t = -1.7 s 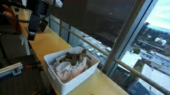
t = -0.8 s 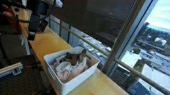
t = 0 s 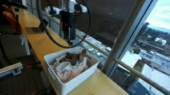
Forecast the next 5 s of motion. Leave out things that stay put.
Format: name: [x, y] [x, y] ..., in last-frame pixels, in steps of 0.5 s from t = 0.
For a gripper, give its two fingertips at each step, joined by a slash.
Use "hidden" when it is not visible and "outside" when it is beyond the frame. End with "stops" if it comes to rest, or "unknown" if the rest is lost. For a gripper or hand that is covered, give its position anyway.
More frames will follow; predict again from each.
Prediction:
brown plush animal: [74, 58] [74, 59] [73, 61] [73, 62] [73, 63] [70, 53] [66, 31] [53, 13] [49, 14] [51, 24] [52, 35]
pale pink garment: [70, 69] [70, 70] [70, 70] [70, 70] [70, 71] [70, 66] [69, 53] [57, 34] [53, 32] [53, 39] [54, 46]
light grey cloth: hidden hidden hidden hidden hidden hidden [58, 52] [66, 54] [69, 54] stops
gripper: [70, 45]/[66, 39] [79, 53]/[75, 47] [80, 61]/[76, 54] [76, 69]/[73, 63] [76, 69]/[74, 65] [73, 60]/[73, 58] [69, 39]/[69, 38] [58, 18]/[57, 17] [44, 13]/[43, 13] [52, 28]/[52, 27] [56, 39]/[54, 38]

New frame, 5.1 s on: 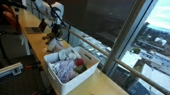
brown plush animal: [53, 36] [52, 39] [51, 42] stops
red and green plush toy: [80, 66] [80, 66] [80, 66] [80, 66] [80, 66] [81, 62] [77, 46] [62, 40] [53, 39] [53, 38] [54, 40]
gripper: [56, 40]/[54, 38] [63, 37]/[60, 34] [80, 47]/[76, 43] [82, 64]/[79, 58] [79, 67]/[78, 63] [79, 62]/[79, 61] [76, 42]/[76, 42] [58, 36]/[58, 35] [50, 37]/[50, 36] [51, 35]/[50, 35] [62, 38]/[59, 35]

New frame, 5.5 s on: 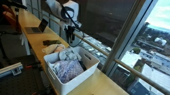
purple checked garment: [69, 71] [69, 71] [69, 71] [69, 73] [69, 73] [69, 72] [69, 68] [70, 51] [65, 28] [50, 21] [40, 19]
dark navy garment: [76, 70] [76, 70] [76, 70] [76, 70] [76, 70] [76, 70] [75, 69] [74, 64] [72, 51] [63, 43] [55, 39]
light grey cloth: [70, 54] [70, 54] [70, 54] hidden hidden [68, 57] hidden hidden [67, 60] [68, 61] [69, 63]
small white cloth: [54, 66] [54, 66] [54, 67] [54, 67] [54, 67] [54, 66] [52, 60] [44, 80] [46, 82] stops
gripper: [71, 43]/[68, 39] [76, 59]/[73, 53] [69, 70]/[68, 63] [64, 80]/[63, 72] [65, 79]/[64, 73] [65, 76]/[64, 73] [66, 69]/[66, 67] [70, 52]/[70, 50] [67, 26]/[66, 25] [48, 15]/[48, 14] [41, 17]/[40, 17]

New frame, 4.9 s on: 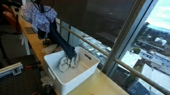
purple checked garment: [39, 18] [42, 22] [37, 20] [45, 24] [56, 32] [55, 42] [56, 44] [57, 47] [56, 48] stops
dark navy garment: [55, 39] [55, 41] [49, 39] [49, 41] [53, 43] [53, 45] [53, 45] stops
gripper: [41, 15]/[40, 15] [43, 20]/[42, 19] [35, 17]/[34, 16] [49, 23]/[48, 22] [59, 32]/[58, 31] [57, 39]/[55, 37] [64, 38]/[61, 34] [77, 45]/[74, 39] [80, 57]/[77, 50] [75, 65]/[73, 58] [77, 68]/[74, 61]

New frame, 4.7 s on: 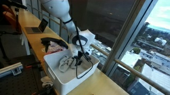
light grey cloth: [70, 63] [71, 63] [71, 63] [76, 64] [83, 51] [72, 38] [53, 33] [51, 38] [52, 44] [53, 46] [53, 46]
gripper: [75, 66]/[73, 59] [76, 68]/[74, 62] [76, 65]/[76, 62] [82, 58]/[82, 58] [88, 38]/[88, 38] [74, 19]/[74, 19] [53, 14]/[53, 14] [50, 24]/[50, 24] [58, 30]/[56, 29] [65, 38]/[62, 35] [57, 50]/[55, 46]

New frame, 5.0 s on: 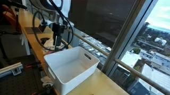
gripper: [57, 50]/[55, 46] [46, 59]/[46, 52] [49, 70]/[50, 61] [48, 73]/[48, 63] [44, 76]/[45, 66] [44, 77]/[44, 67] [45, 77]/[43, 67] [45, 76]/[43, 66] [47, 74]/[45, 65] [48, 74]/[46, 64] [46, 79]/[44, 69]

